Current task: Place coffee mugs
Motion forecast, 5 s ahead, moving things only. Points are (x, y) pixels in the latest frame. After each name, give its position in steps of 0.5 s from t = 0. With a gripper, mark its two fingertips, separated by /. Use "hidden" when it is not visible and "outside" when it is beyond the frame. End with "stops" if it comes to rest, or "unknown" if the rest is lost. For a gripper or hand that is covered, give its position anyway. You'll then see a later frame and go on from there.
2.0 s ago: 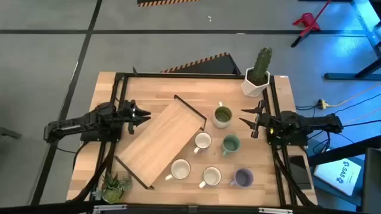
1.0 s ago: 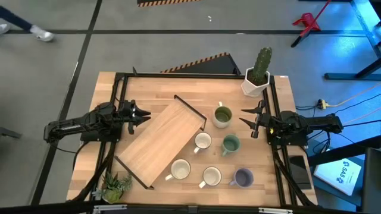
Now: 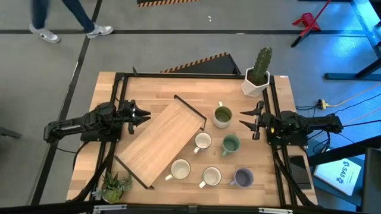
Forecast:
robot's left gripper: (151, 114)/(151, 118) (151, 114)/(151, 117) (149, 105)/(148, 108) (134, 86)/(132, 89) (129, 68)/(126, 73) (179, 103)/(177, 109) (177, 138)/(173, 147) (179, 155)/(178, 166) (178, 171)/(177, 182) (182, 176)/(182, 186) (182, 175)/(182, 185)
robot's right gripper: (239, 121)/(240, 113) (240, 117)/(241, 111) (241, 112)/(243, 106) (241, 111)/(244, 105) (241, 111)/(244, 105) (241, 112)/(243, 106) (240, 113)/(243, 107) (239, 118)/(241, 112) (239, 122)/(240, 115) stops

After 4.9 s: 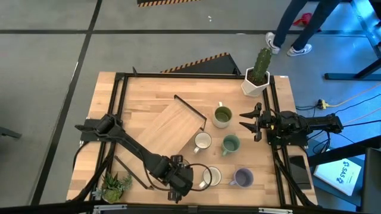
yellow mug with cream interior: (179, 169) (179, 169) (180, 169) (181, 166) (183, 146) (185, 118) (185, 95) hidden hidden hidden hidden
robot's left gripper: (182, 175)/(182, 184) (183, 178)/(183, 181) (186, 185)/(186, 186) (187, 182)/(187, 183) (186, 162)/(186, 163) (187, 130)/(187, 131) (186, 98)/(186, 99) (179, 101)/(180, 102) (167, 106)/(167, 107) (173, 105)/(173, 106) (173, 106)/(173, 107)
robot's right gripper: (239, 122)/(239, 116) (239, 123)/(239, 116) (239, 122)/(239, 116) (239, 122)/(240, 116) (239, 120)/(240, 114) (239, 120)/(240, 113) (239, 120)/(240, 113) (239, 118)/(241, 111) (240, 114)/(242, 107) stops

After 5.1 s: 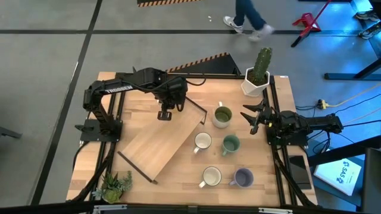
white mug with green interior: (222, 117) (222, 117) (222, 117) (222, 117) (222, 117) (222, 117) (222, 116) (224, 115) (226, 114) (224, 109) (220, 103)
robot's left gripper: (174, 106)/(174, 107) (174, 103)/(174, 105) (174, 100)/(172, 108) (180, 97)/(179, 106) (182, 93)/(183, 103) (182, 96)/(182, 106) (182, 97)/(182, 106) (182, 97)/(181, 107) (181, 97)/(182, 106) (182, 97)/(181, 107) (186, 100)/(185, 109)
robot's right gripper: (240, 113)/(243, 106) (240, 113)/(243, 107) (240, 114)/(243, 107) (240, 116)/(243, 107) (233, 121)/(233, 112) (228, 128)/(224, 120) (232, 121)/(229, 113) (231, 123)/(226, 117) (231, 121)/(231, 121) (229, 118)/(229, 118) (228, 113)/(228, 113)

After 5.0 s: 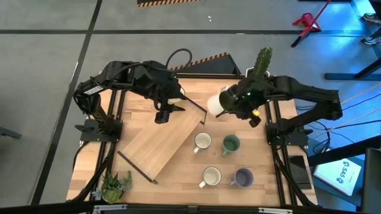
white mug with green interior: (220, 103) (214, 128) (214, 134) (213, 133) (212, 133) (210, 135) (208, 135) (209, 138) (209, 138) (208, 136) (199, 130)
robot's left gripper: (186, 100)/(185, 109) (196, 103)/(192, 112) (202, 103)/(198, 109) (207, 107)/(202, 109) (212, 107)/(208, 111) (209, 113)/(205, 115) (209, 116)/(205, 119) (208, 120)/(207, 121) (209, 120)/(208, 121) (210, 118)/(209, 119) (207, 113)/(206, 114)
robot's right gripper: (228, 113)/(228, 113) (225, 136)/(225, 136) (226, 142)/(226, 142) (225, 140)/(225, 140) (223, 141)/(223, 141) (219, 143)/(219, 143) (219, 143)/(219, 143) (219, 144)/(219, 144) (220, 144)/(217, 140) (220, 142)/(215, 136) (225, 136)/(220, 129)

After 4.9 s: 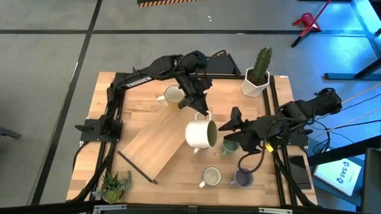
white mug with green interior: (201, 133) (191, 119) (187, 112) (178, 112) (168, 119) (164, 124) (165, 126) (167, 129) (168, 133) (167, 138) (168, 138)
robot's left gripper: (207, 115)/(207, 115) (203, 107)/(203, 107) (187, 87)/(187, 88) (170, 96)/(170, 96) (155, 106)/(156, 106) (152, 110)/(153, 111) (154, 114)/(155, 115) (156, 117)/(157, 117) (157, 118)/(158, 119) (158, 122)/(161, 126) (158, 127)/(161, 132)
robot's right gripper: (223, 137)/(219, 130) (226, 136)/(222, 128) (228, 133)/(224, 125) (228, 132)/(225, 124) (228, 132)/(225, 123) (228, 131)/(225, 122) stops

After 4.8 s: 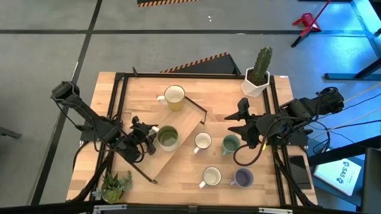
robot's left gripper: (159, 126)/(162, 131) (157, 125)/(160, 131) (156, 125)/(159, 133) (157, 128)/(160, 137) (158, 133)/(160, 141) (158, 136)/(159, 144) (158, 139)/(158, 147) (158, 140)/(159, 148) (157, 139)/(158, 147) (157, 140)/(158, 148) (159, 137)/(159, 145)
robot's right gripper: (227, 128)/(225, 120) (227, 128)/(225, 119) (227, 127)/(225, 118) (222, 129)/(220, 120) (214, 132)/(211, 123) (206, 136)/(204, 127) (198, 143)/(195, 135) (188, 149)/(184, 142) (181, 150)/(177, 144) (180, 142)/(176, 136) (184, 135)/(181, 128)

